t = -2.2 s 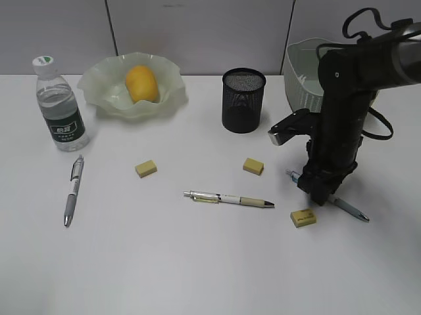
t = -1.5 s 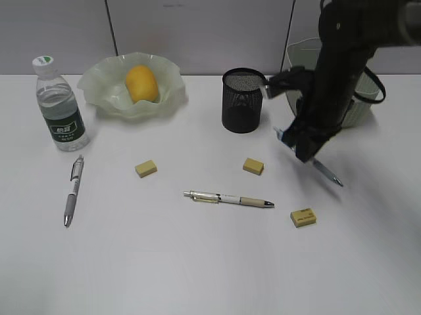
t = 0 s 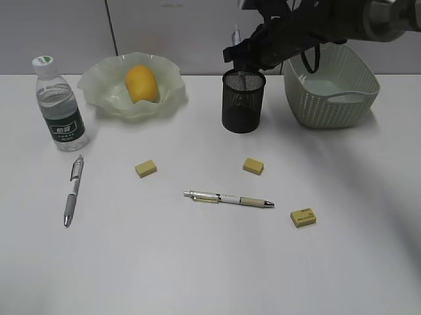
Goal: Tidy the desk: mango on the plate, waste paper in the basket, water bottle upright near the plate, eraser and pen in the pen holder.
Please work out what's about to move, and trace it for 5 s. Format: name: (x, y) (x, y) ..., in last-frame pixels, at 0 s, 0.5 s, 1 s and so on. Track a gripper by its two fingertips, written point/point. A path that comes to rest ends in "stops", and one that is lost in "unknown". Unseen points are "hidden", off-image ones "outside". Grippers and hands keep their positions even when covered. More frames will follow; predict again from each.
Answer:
blue-grey pen: (240, 62) (240, 78) (240, 91) stops
robot's left gripper: outside outside outside outside outside outside outside outside outside (35, 146)/(63, 148) (51, 177)/(76, 180)
robot's right gripper: (238, 65)/(243, 64) (229, 70)/(250, 67) (235, 60)/(259, 55) (286, 110)/(311, 101) (335, 102)/(368, 93) outside outside stops

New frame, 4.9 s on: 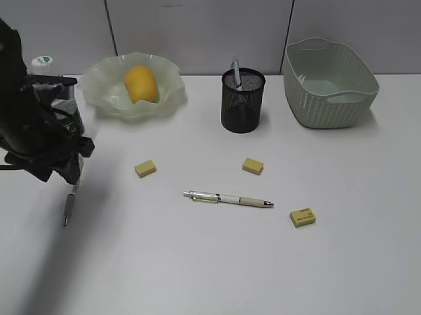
grey and white pen: (73, 191) (73, 191) (73, 191) (69, 189) (67, 191) (72, 197) (119, 129) (171, 67) (211, 50) (238, 51) (239, 81)
robot's left gripper: (48, 176)/(73, 178) (62, 186)/(85, 188) (65, 187)/(87, 190) (56, 184)/(79, 186) (60, 186)/(77, 187) (69, 193)/(75, 194) (119, 132)/(125, 133) outside outside (239, 36)/(244, 35) (231, 47)/(252, 47)

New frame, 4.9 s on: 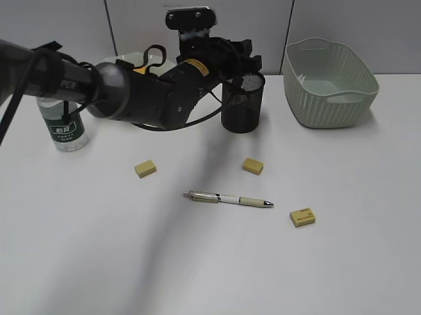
grey and white pen: (239, 79) (239, 91) (239, 91) (239, 91) (239, 91) (239, 91) (239, 91) (239, 91) (239, 91) (239, 91) hidden
robot's left gripper: (232, 47)/(250, 47) (234, 18)/(258, 18) (173, 76)/(197, 85) (118, 110)/(138, 117) (23, 175)/(44, 187) outside outside stops
robot's right gripper: outside outside outside outside outside outside outside outside (355, 155)/(384, 138) (237, 133)/(257, 116) (221, 171)/(235, 150)

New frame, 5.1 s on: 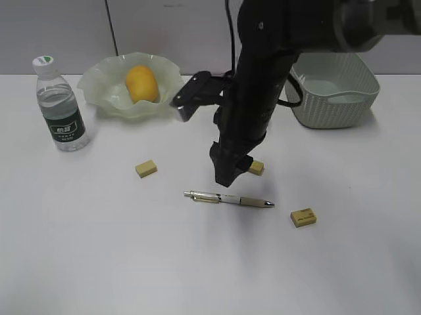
beige and white pen: (229, 199) (229, 199) (229, 199) (235, 203) (240, 158) (244, 95) (248, 62) (251, 36) (243, 47) (235, 59) (234, 85)
robot's right gripper: (222, 177)/(234, 156) (226, 191)/(228, 168) (227, 206)/(229, 183) (228, 201)/(229, 195) (226, 173)/(227, 168) (270, 64)/(274, 59) outside (249, 33)/(255, 33) (239, 49)/(244, 48) (231, 57)/(238, 56) (225, 62)/(242, 59)

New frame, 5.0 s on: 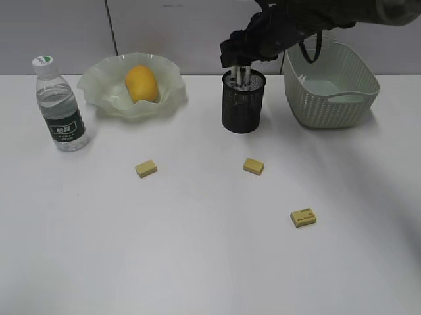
robot's left gripper: outside outside outside outside outside outside outside outside/(24, 153) (104, 125)/(129, 144) (123, 138)/(146, 150) (131, 160)/(150, 172)
robot's right gripper: (225, 62)/(242, 58) (273, 100)/(292, 95) (296, 89)/(319, 83) (352, 93)/(390, 85) outside outside outside stops

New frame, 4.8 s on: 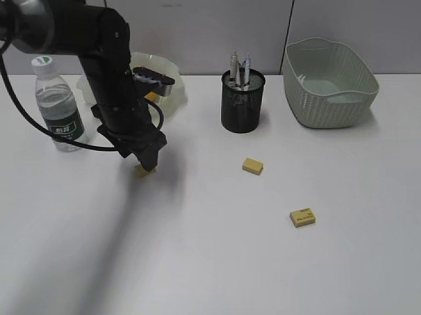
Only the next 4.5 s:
robot's left gripper: (130, 154)/(150, 166) (130, 165)/(149, 177) (134, 166)/(144, 174) (138, 159)/(145, 164) (197, 52)/(207, 52) (237, 39)/(247, 37) (236, 65)/(246, 64) (231, 69)/(254, 66) (228, 56)/(253, 57) (159, 96)/(185, 106)

